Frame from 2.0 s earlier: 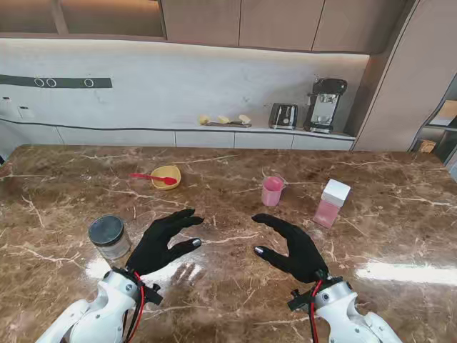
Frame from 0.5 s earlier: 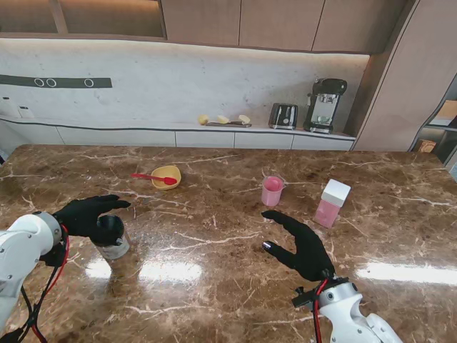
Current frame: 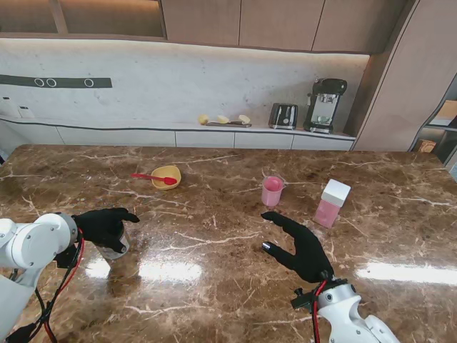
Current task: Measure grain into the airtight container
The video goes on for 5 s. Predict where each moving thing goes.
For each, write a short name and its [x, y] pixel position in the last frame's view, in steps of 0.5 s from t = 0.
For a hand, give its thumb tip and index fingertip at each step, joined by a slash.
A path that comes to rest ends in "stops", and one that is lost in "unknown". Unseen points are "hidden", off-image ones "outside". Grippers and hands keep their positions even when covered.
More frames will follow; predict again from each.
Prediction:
clear jar of grain: [111, 239] [144, 242] [178, 245] [206, 249] [220, 252] stops
round black lid: [106, 230] [140, 233] [175, 236] [204, 239] [219, 243] [221, 244] [220, 244] [220, 244] [220, 244] stops
left hand: [124, 250]/[139, 220] [155, 253]/[168, 228] [187, 256]/[199, 236] [213, 261]/[225, 243] [231, 265]/[243, 239] [224, 262]/[232, 219] [207, 261]/[210, 215] [212, 269]/[216, 223] [215, 272]/[220, 226] [218, 273]/[224, 227] [225, 271]/[229, 228]
right hand: [263, 245]/[261, 215] [264, 246]/[262, 216] [264, 247]/[264, 217] [267, 248]/[266, 219] [270, 249]/[269, 221] [261, 253]/[262, 223] [240, 262]/[243, 224] [220, 269]/[224, 223] [213, 270]/[215, 223] [215, 267]/[213, 224] [222, 267]/[210, 227]

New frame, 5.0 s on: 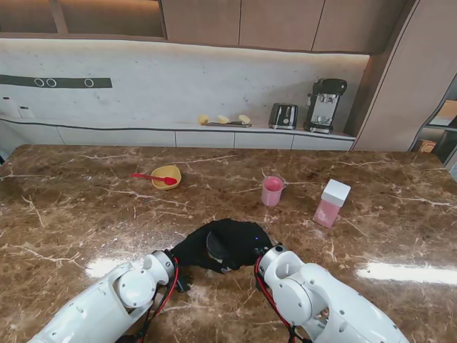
round black lid: [224, 244] [225, 244] [225, 244] [226, 244] [226, 244] [226, 244] [226, 244] [226, 242] [246, 235] [272, 256] [278, 267]
right hand: [222, 267]/[210, 227] [214, 276]/[211, 227] [223, 270]/[209, 232] [218, 269]/[205, 222] [218, 270]/[213, 225] [218, 273]/[213, 225] [217, 267]/[210, 223] [223, 264]/[210, 228] [243, 256]/[229, 219] [266, 275]/[257, 238] [272, 286]/[264, 248]

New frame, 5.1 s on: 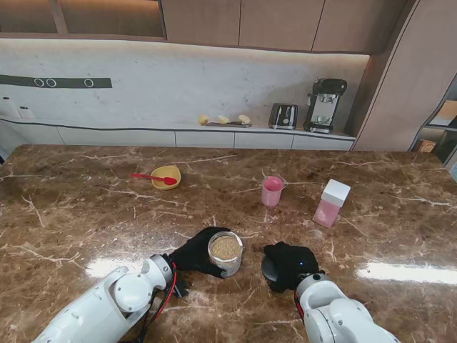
left hand: [226, 274]/[231, 229] [226, 274]/[231, 229] [226, 274]/[234, 231] [226, 274]/[237, 231] [225, 274]/[235, 230] [222, 276]/[230, 229] [213, 273]/[222, 227] [199, 261]/[209, 219] [186, 250]/[197, 211] [175, 225]/[184, 198] [166, 201]/[170, 188]
right hand: [272, 287]/[264, 249] [272, 288]/[266, 246] [266, 289]/[268, 242] [262, 284]/[269, 236] [261, 281]/[269, 233] [260, 279]/[269, 232] [260, 275]/[270, 229] [260, 269]/[271, 224] [261, 263]/[273, 220] [261, 257]/[274, 215] [261, 251]/[276, 213]

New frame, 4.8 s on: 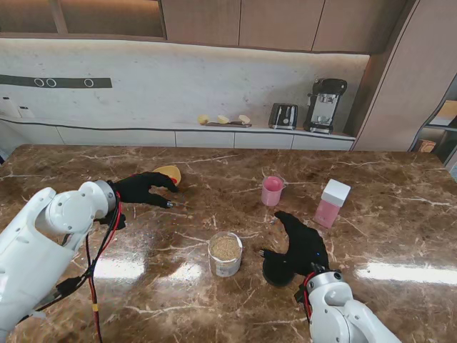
left hand: [171, 205]/[176, 190] [158, 194]/[160, 185] [150, 188]/[152, 181] [150, 186]/[154, 178] [152, 184]/[156, 173] [153, 184]/[158, 173] [155, 184]/[160, 173] [156, 184]/[160, 174] [157, 184]/[160, 177] stops

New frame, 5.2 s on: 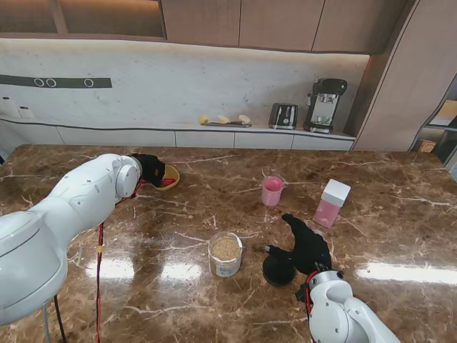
red scoop: [154, 182] [154, 182] [155, 182] [154, 183] [155, 183] [157, 182] [158, 177] [157, 167] [167, 168] [178, 185] [186, 207]
left hand: [159, 186]/[162, 178] [160, 186]/[162, 178] [160, 186]/[162, 178] [159, 187]/[161, 179] [160, 188]/[162, 179] [160, 187]/[163, 178] [161, 182]/[163, 174] [159, 172]/[162, 164] [169, 172]/[171, 164] [178, 189]/[180, 181] [186, 211]/[187, 203]
right hand: [265, 248]/[282, 217] [266, 248]/[282, 217] [266, 248]/[282, 217] [266, 248]/[282, 217] [266, 248]/[282, 217] [266, 248]/[282, 218] [267, 247]/[283, 218] [268, 246]/[283, 217] [271, 245]/[287, 215] [274, 238]/[288, 211] [270, 235]/[284, 207]

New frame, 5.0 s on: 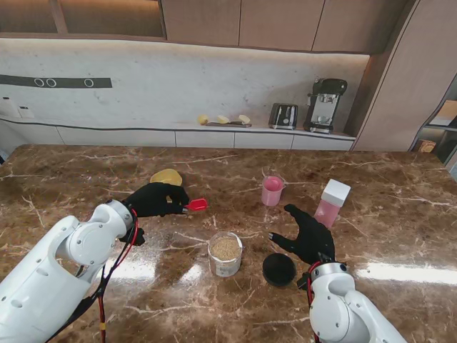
red scoop: [186, 207] [191, 210] [197, 211] [199, 211] [200, 215] [200, 219] [193, 221] [190, 222] [189, 224] [186, 225] [185, 227]
left hand: [186, 211]/[187, 203] [193, 214]/[195, 205] [199, 214]/[201, 206] [199, 214]/[201, 207] [200, 219]/[202, 211] [199, 223]/[200, 215] [193, 225]/[194, 217] [190, 227]/[190, 218] [188, 227]/[188, 219] [186, 229]/[186, 221] [184, 230]/[184, 222]
right hand: [270, 235]/[284, 207] [269, 234]/[284, 207] [273, 235]/[290, 209] [274, 237]/[289, 211] [272, 236]/[287, 210] [268, 230]/[282, 206] [266, 224]/[279, 202] [264, 223]/[278, 204] [261, 217]/[275, 200] [260, 214]/[278, 195] [260, 209]/[282, 188]

